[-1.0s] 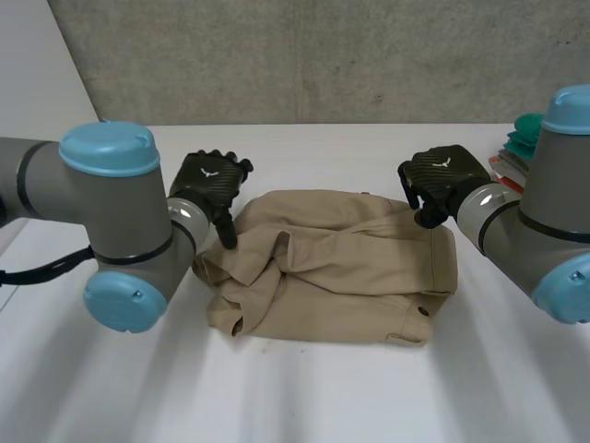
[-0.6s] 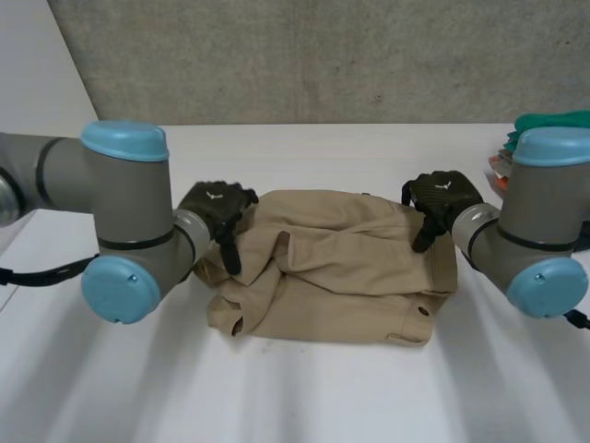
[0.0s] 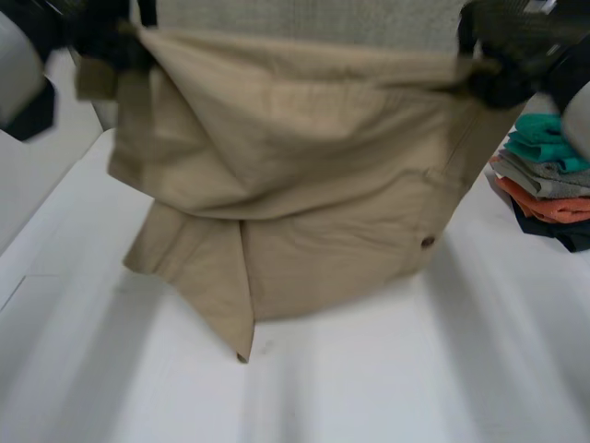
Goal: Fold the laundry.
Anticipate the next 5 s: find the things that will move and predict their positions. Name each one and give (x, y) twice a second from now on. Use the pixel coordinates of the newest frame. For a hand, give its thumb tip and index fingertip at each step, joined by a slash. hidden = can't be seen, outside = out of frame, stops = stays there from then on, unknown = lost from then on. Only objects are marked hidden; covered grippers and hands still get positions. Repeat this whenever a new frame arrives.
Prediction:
khaki shorts: (290, 166) (291, 157) (306, 216) (306, 216) (305, 216) (300, 217) (300, 215) (303, 214) (299, 207) stops
left robot hand: (144, 63)/(149, 26) (153, 44)/(160, 17) (188, 102)/(194, 17) (211, 200)/(234, 116) (233, 270)/(248, 197) (176, 257)/(191, 188) (195, 298)/(218, 248) (201, 258)/(220, 226) (204, 214)/(217, 191) (190, 217)/(204, 195) (184, 229)/(198, 209)
right robot hand: (478, 87)/(466, 54) (463, 41)/(452, 9) (379, 108)/(382, 10) (412, 216)/(397, 144) (407, 290)/(389, 252) (395, 283)/(369, 238) (398, 263)/(374, 222) (404, 284)/(384, 236) (386, 289)/(366, 248) (401, 266)/(383, 235) (417, 273)/(398, 233)

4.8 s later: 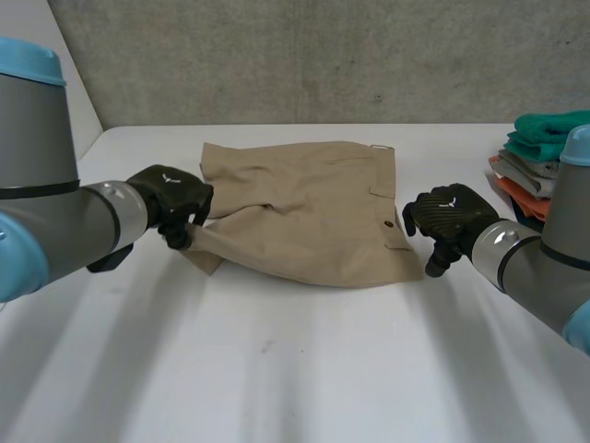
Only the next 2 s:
khaki shorts: (303, 214) (293, 206) (295, 167) (305, 108) (316, 49)
left robot hand: (183, 245)/(198, 224) (185, 206)/(197, 185) outside outside outside
right robot hand: (431, 272)/(410, 233) (397, 274)/(380, 233) outside outside outside

